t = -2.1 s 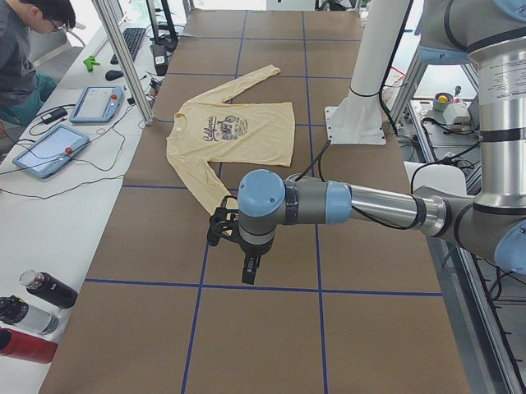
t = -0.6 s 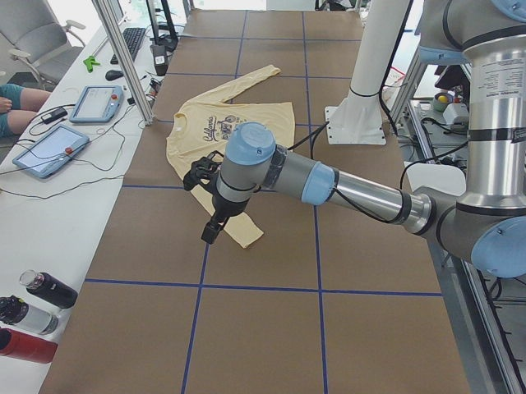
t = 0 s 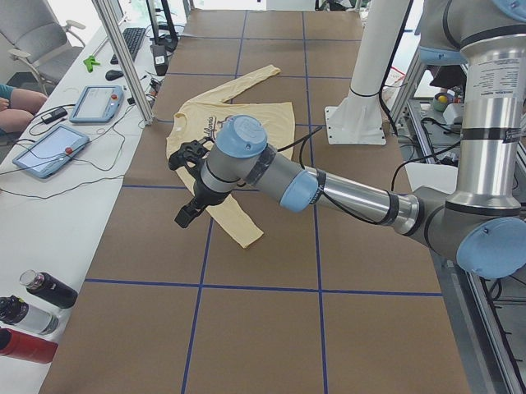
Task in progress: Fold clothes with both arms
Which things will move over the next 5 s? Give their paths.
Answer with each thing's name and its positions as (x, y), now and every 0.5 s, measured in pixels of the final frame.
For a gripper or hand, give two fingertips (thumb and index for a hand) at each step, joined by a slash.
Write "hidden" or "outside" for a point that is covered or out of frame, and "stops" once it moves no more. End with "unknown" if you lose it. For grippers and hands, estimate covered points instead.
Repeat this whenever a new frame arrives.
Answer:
human hand on the left: (8, 101)/(7, 108) (22, 103)/(21, 110) (36, 105)/(35, 112) (40, 106)/(38, 112) (41, 106)/(39, 112) (41, 106)/(39, 112) (41, 106)/(39, 112) (41, 106)/(39, 112) (42, 105)/(40, 111) (43, 103)/(41, 109) (44, 101)/(43, 107)
human hand on the right: outside outside (27, 52)/(30, 56) (38, 51)/(42, 55) (53, 49)/(56, 53) (64, 49)/(67, 53) (67, 51)/(70, 56) (69, 54)/(73, 58) (70, 53)/(75, 57) outside outside
robot's right gripper: (258, 3)/outside (258, 23)/(256, 18) (264, 50)/(263, 44) (272, 67)/(272, 60) (276, 72)/(276, 66) (278, 73)/(277, 69) (278, 73)/(278, 69) (278, 71)/(277, 71) (270, 64)/(270, 64) (253, 62)/(253, 62) (238, 67)/(238, 67)

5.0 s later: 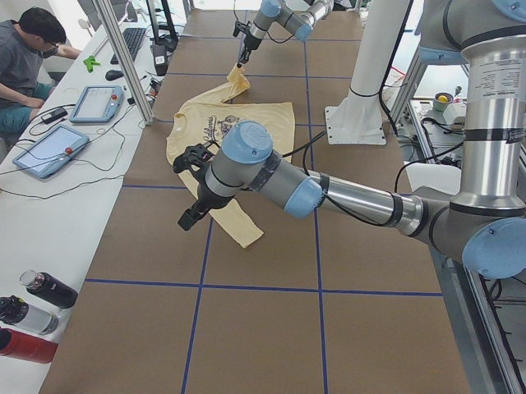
human hand on the right: outside outside outside outside (59, 70)/(62, 74) (47, 34)/(45, 31) (35, 23)/(30, 16) (25, 21)/(18, 14) (24, 22)/(17, 15) stops
robot's left gripper: (186, 226)/(210, 206) (186, 227)/(210, 207) (187, 228)/(210, 208) (188, 230)/(211, 209) (188, 231)/(211, 209) (188, 231)/(211, 209) (188, 230)/(211, 209) (187, 226)/(210, 206) (190, 222)/(211, 201) (199, 210)/(216, 188) (202, 221)/(216, 200)
robot's right gripper: (238, 67)/(238, 67) (220, 76)/(220, 76) (199, 93)/(199, 93) (186, 109)/(186, 109) (194, 126)/(194, 126) (196, 132)/(196, 125) (195, 131)/(197, 119) (206, 112)/(208, 99) (223, 75)/(222, 64) (242, 33)/(236, 24) (250, 16)/(244, 8)

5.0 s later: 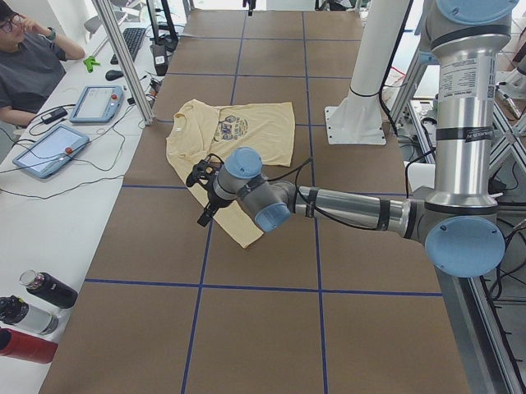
human hand on the right: (22, 25)/(16, 18) (22, 24)/(16, 18) (23, 24)/(16, 18) (23, 24)/(16, 18) (34, 39)/(30, 39) (46, 58)/(46, 63) (60, 80)/(64, 86) stops
robot's left gripper: (202, 221)/(216, 201) (209, 240)/(220, 219) (223, 245)/(230, 227) (231, 248)/(235, 234) (235, 247)/(239, 234) (241, 247)/(244, 237) (243, 248)/(247, 239) (244, 249)/(247, 240) (245, 244)/(245, 243) (245, 226)/(245, 225) (228, 181)/(228, 181)

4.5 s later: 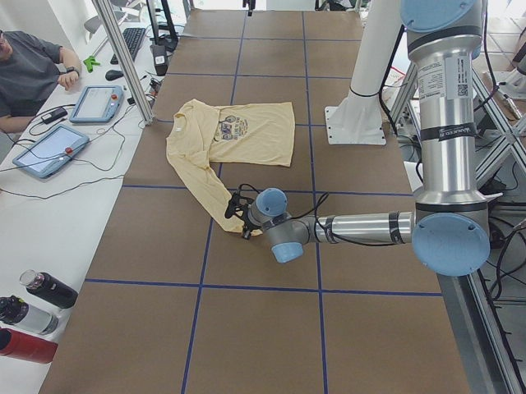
yellow long-sleeve shirt: (224, 145) (225, 143) (226, 140) (226, 137) stops
robot's left gripper: (245, 228)/(246, 228) (231, 186)/(231, 186) (213, 134)/(213, 134) (199, 99)/(199, 99) (198, 81)/(198, 81) (205, 83)/(205, 83) (201, 87)/(201, 87) (205, 86)/(206, 81) (209, 89)/(210, 74) (226, 98)/(229, 83) (249, 108)/(254, 91)
robot's right gripper: (249, 16)/(244, 9) (248, 18)/(243, 10) (249, 19)/(243, 11) (248, 19)/(243, 11) (248, 19)/(243, 11) (248, 19)/(243, 11) (249, 19)/(243, 11) (249, 19)/(244, 11) (249, 19)/(243, 11) (251, 25)/(247, 18) (262, 41)/(260, 34)

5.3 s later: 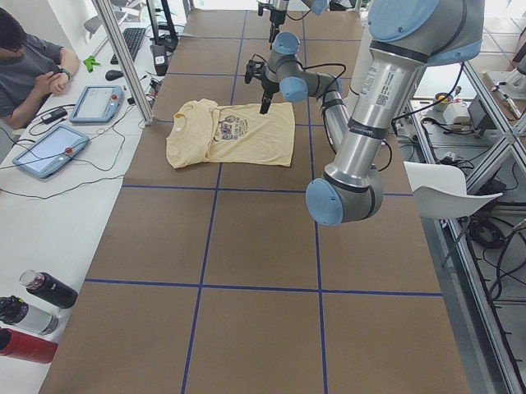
robot's left gripper: (262, 114)/(266, 96) (280, 133)/(281, 116) (282, 153)/(283, 137) (281, 163)/(282, 149) (284, 166)/(284, 153) (283, 167)/(284, 157) (284, 166)/(285, 161) (285, 166)/(285, 161) (286, 166)/(286, 161) stops
robot's right gripper: (272, 51)/(271, 44) (288, 69)/(288, 62) (293, 75)/(293, 67) (292, 75)/(291, 67) (291, 75)/(291, 67) (291, 75)/(291, 67) (291, 75)/(291, 67) (291, 75)/(291, 67) (291, 75)/(291, 67) (291, 76)/(291, 67) (289, 83)/(289, 74)

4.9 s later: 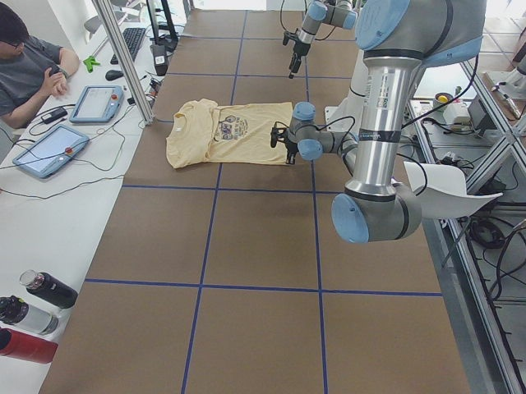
yellow long-sleeve shirt: (228, 134) (228, 134) (228, 134) (228, 134) (229, 134) (229, 133) (229, 133) (237, 131) (251, 128) (262, 126) (256, 129)
robot's left gripper: (288, 163)/(288, 163) (288, 162)/(288, 162) (288, 162)/(288, 161) (288, 162)/(288, 161) (288, 162)/(288, 162) (288, 162)/(288, 162) (288, 162)/(288, 162) (293, 150)/(293, 150) (315, 133)/(315, 133) (328, 126)/(328, 126) (310, 132)/(310, 132)
robot's right gripper: (290, 79)/(290, 70) (288, 96)/(288, 87) (288, 102)/(288, 95) (289, 103)/(288, 98) (289, 105)/(288, 100) (289, 106)/(289, 102) (289, 104)/(289, 104) (292, 95)/(292, 94) (308, 79)/(308, 78) (312, 74)/(312, 74) (294, 81)/(294, 81)

